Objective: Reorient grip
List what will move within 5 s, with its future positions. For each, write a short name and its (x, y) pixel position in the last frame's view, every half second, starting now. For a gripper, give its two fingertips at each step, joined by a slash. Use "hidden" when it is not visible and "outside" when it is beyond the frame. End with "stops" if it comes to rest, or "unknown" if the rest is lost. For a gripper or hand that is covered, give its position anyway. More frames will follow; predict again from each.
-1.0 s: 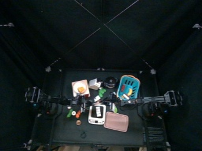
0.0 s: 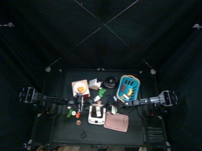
robot's right gripper: (104, 108)/(105, 105) (104, 108)/(105, 104) (104, 107)/(105, 104) (104, 108)/(105, 103) (105, 108)/(106, 102) (104, 99)/(107, 96) (104, 100)/(107, 97) (106, 100)/(110, 97) (109, 105)/(111, 99) (108, 108)/(109, 101) (107, 108)/(107, 102)

